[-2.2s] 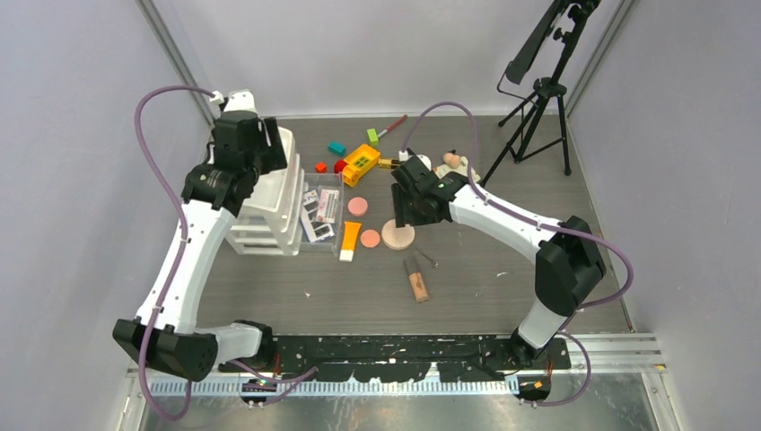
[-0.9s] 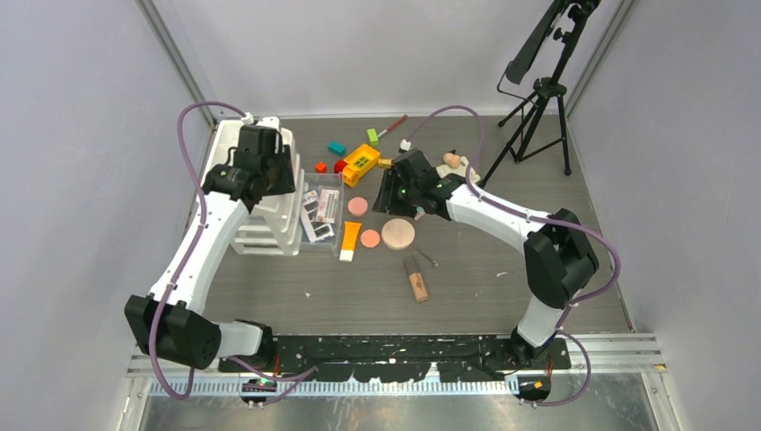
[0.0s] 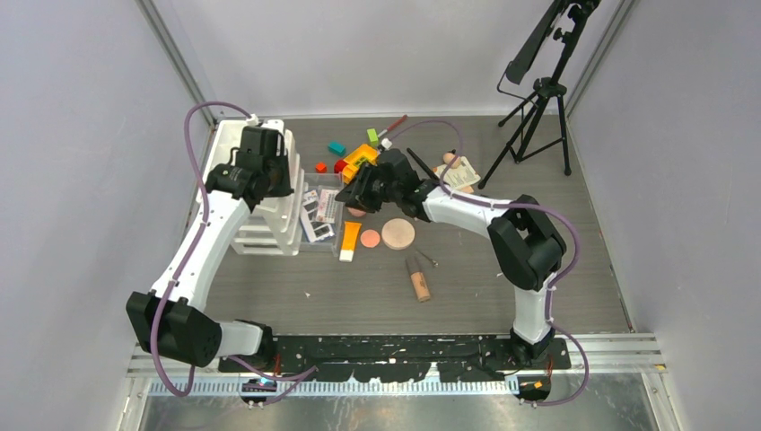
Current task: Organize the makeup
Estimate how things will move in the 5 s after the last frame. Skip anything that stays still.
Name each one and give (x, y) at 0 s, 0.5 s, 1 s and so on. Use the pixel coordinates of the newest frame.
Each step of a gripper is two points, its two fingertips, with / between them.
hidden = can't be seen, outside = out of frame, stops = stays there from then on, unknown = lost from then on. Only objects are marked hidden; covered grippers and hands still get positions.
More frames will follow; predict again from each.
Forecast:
white drawer organizer: (257, 189) (253, 192) (251, 197) (252, 200) (252, 202) (252, 202) (252, 202) (249, 204) (243, 208) (235, 213) (235, 213)
clear drawer with eyelash packs: (313, 212) (312, 212) (309, 218) (310, 221) (311, 221) (312, 221) (312, 221) (311, 221) (306, 222) (300, 225) (300, 225)
robot's left gripper: (281, 187)/(286, 187) (281, 187)/(283, 187) (279, 195)/(281, 195) (279, 197)/(281, 197) (279, 197)/(281, 197) (279, 197)/(281, 197) (279, 197)/(281, 197) (279, 197)/(281, 197) (265, 198)/(267, 198) stops
robot's right gripper: (337, 199)/(346, 204) (321, 197)/(331, 204) (312, 193)/(320, 201) (305, 201)/(311, 208) (299, 204)/(304, 210) (300, 206)/(305, 210) (305, 207)/(308, 211) (305, 205)/(311, 209) (321, 190)/(328, 191) (351, 186)/(359, 187) (359, 188)/(367, 188)

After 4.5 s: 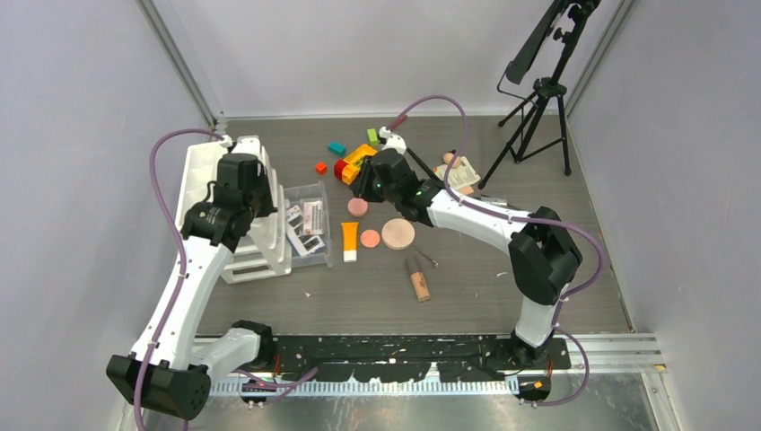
robot's left gripper: (262, 199)/(264, 199) (263, 199)/(265, 199) (270, 199)/(272, 199) (272, 195)/(279, 195) (270, 192)/(282, 192) (275, 191)/(277, 191) (275, 198)/(277, 198) stops
robot's right gripper: (352, 186)/(360, 187) (359, 188)/(368, 189) (361, 189)/(369, 190) (362, 189)/(371, 190) (364, 191)/(372, 192) (365, 192)/(373, 193) (366, 199)/(374, 200) (352, 211)/(360, 212) (331, 222)/(339, 222) (321, 220)/(329, 220) (342, 208)/(350, 209)

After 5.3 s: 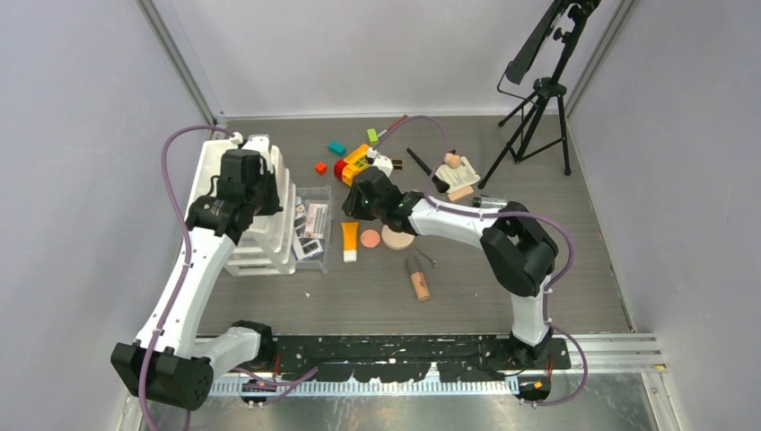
clear drawer with eyelash packs: (301, 227) (299, 227) (290, 227) (283, 227) (283, 227) (283, 227) (281, 227) (268, 227) hidden hidden hidden
robot's right gripper: (345, 207)/(352, 208) (328, 223)/(335, 224) (317, 231)/(324, 232) (308, 224)/(314, 224) (320, 225)/(327, 225) (325, 215)/(332, 216) (309, 232)/(316, 232) (293, 236)/(300, 237) (302, 238)/(308, 239) (319, 204)/(329, 210) (305, 194)/(310, 201)

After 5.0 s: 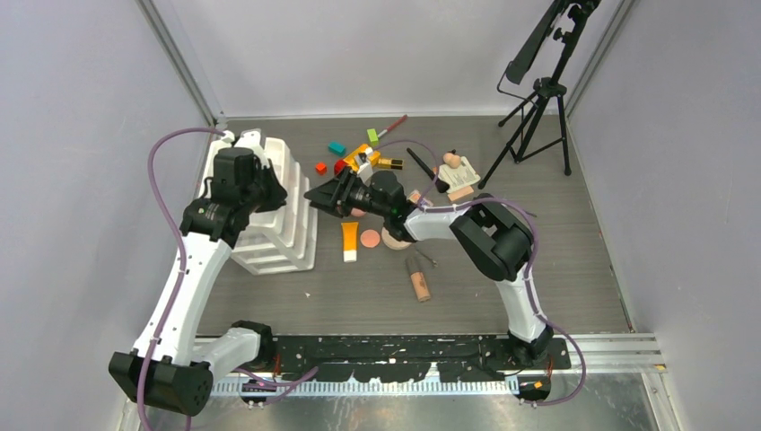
white drawer organizer: (260, 206) (270, 204) (273, 202) (277, 199) (274, 202) stops
clear plastic drawer: (279, 208) (287, 204) (289, 201) (293, 198) (291, 201) (291, 201) (288, 202) (288, 202) (288, 202) (292, 201) (302, 200)
robot's right gripper: (306, 195)/(311, 202) (306, 199)/(310, 207) (307, 196)/(309, 203) (315, 191)/(315, 198) (324, 185)/(323, 192) (320, 188)/(320, 199) (311, 189)/(311, 202) (308, 191)/(309, 205) (306, 190)/(305, 202) (312, 188)/(311, 201) (327, 179)/(326, 191)

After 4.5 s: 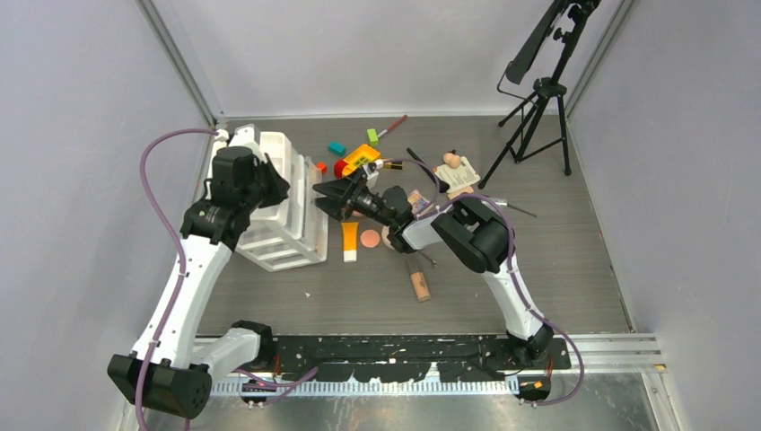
white drawer organizer: (272, 202) (268, 203) (263, 204) (257, 204) (251, 204) stops
clear plastic drawer: (293, 201) (303, 199) (312, 198) (316, 199) (313, 204) (312, 209) stops
robot's left gripper: (283, 184)/(285, 184) (281, 183)/(282, 182) (279, 184)/(280, 183) (277, 188)/(278, 187) (276, 191)/(278, 191) (276, 194)/(279, 193) (272, 194)/(285, 194) (261, 188)/(282, 187) stops
robot's right gripper: (313, 187)/(312, 200) (329, 178)/(327, 190) (340, 175)/(338, 186) (343, 178)/(343, 189) (350, 188)/(359, 197) (370, 192)/(386, 199) (386, 195)/(408, 200) (405, 176)/(427, 177) (415, 166)/(435, 163) (417, 168)/(433, 163) (418, 171)/(430, 167)

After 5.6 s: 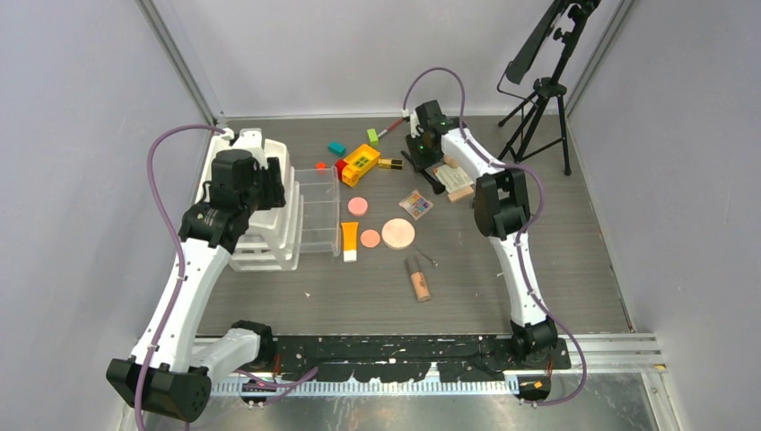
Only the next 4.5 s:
black makeup brush: (423, 173) (422, 170) (435, 171) (417, 162) (386, 161) (346, 169) (330, 179) (325, 192) (321, 205) (316, 214)
robot's right gripper: (415, 171)/(421, 169) (420, 170)/(424, 168) (436, 169)/(441, 168) (434, 155)/(438, 154) (376, 153)/(381, 154) (347, 156)/(351, 158) (325, 173)/(329, 174) (322, 187)/(326, 188) (319, 198)/(323, 199) (317, 199)/(327, 201)

